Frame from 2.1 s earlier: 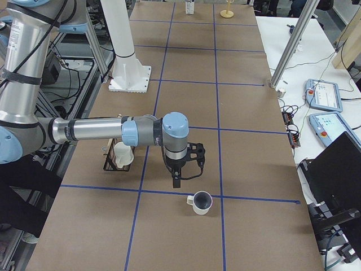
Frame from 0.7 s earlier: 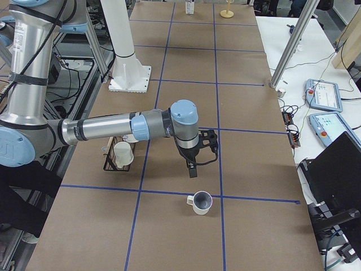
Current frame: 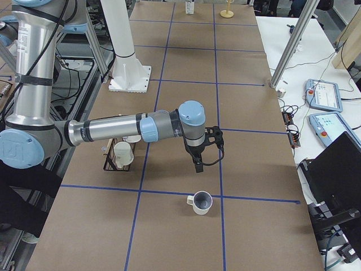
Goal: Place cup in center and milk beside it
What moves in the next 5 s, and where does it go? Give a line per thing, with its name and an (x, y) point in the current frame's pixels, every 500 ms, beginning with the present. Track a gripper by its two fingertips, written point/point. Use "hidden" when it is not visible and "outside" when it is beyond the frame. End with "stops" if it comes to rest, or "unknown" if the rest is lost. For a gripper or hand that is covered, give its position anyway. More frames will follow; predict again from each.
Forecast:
white mug with dark interior: (201, 203) (201, 203) (201, 203) (206, 199) (210, 195) (215, 157) (219, 118) (217, 92) (204, 82) (192, 73) (192, 74)
right gripper: (200, 172)/(199, 169) (203, 185)/(203, 181) (207, 197)/(206, 193) (209, 193)/(208, 189) (211, 188)/(210, 185) (216, 150)/(215, 147) (220, 111)/(220, 109) (217, 85)/(217, 83) (204, 75)/(204, 73) (195, 67)/(195, 65) (206, 68)/(206, 66)

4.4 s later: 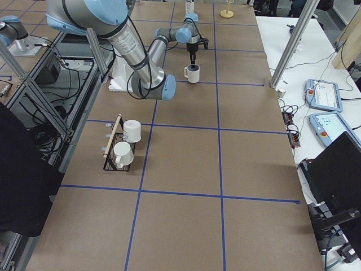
right gripper: (193, 67)/(193, 64) (204, 68)/(205, 65) (216, 69)/(217, 67) (222, 86)/(223, 83) (222, 123)/(221, 121) (221, 161)/(220, 159) (221, 177)/(219, 176) (220, 179)/(219, 177) (220, 180)/(218, 178) stops

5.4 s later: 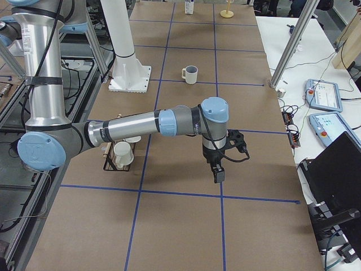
blue and white milk carton: (190, 6) (190, 6) (190, 6) (190, 6) (190, 6) (196, 4) (202, 3) (206, 13) (208, 27) (205, 41) (196, 56)
right gripper: (220, 182)/(218, 180) (220, 183)/(218, 181) (219, 184)/(218, 182) (219, 184)/(218, 182) (219, 185)/(218, 182) (219, 185)/(217, 183) (218, 185)/(216, 183) (217, 186)/(215, 184) (214, 188)/(213, 185) stops
left gripper: outside outside outside outside outside outside outside outside outside (208, 29)/(207, 26) (199, 44)/(198, 42)

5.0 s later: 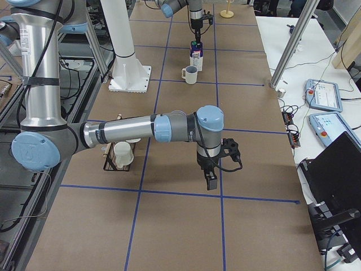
right gripper: (213, 190)/(211, 187) (212, 190)/(210, 187) (212, 190)/(210, 188) (211, 190)/(209, 188) (204, 195)/(202, 192) (195, 199)/(195, 197) (187, 204)/(187, 202) (187, 204)/(187, 201) (188, 203)/(188, 200) stops

